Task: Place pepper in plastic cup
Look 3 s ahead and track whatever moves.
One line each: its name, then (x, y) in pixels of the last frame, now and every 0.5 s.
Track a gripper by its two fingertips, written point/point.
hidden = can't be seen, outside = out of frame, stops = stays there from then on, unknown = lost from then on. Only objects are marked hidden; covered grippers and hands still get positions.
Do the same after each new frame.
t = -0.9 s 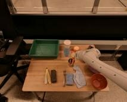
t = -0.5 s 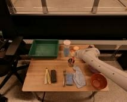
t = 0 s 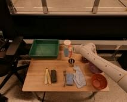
red chili pepper: (71, 52) (69, 51) (67, 51) (66, 50) (65, 51) (66, 50) (66, 50)
robot's right gripper: (72, 50)/(71, 50) (69, 48)/(68, 48) (68, 48)/(66, 48) (70, 48)/(62, 48) (71, 49)/(63, 48) (73, 48)/(65, 47) (77, 46)/(68, 45)

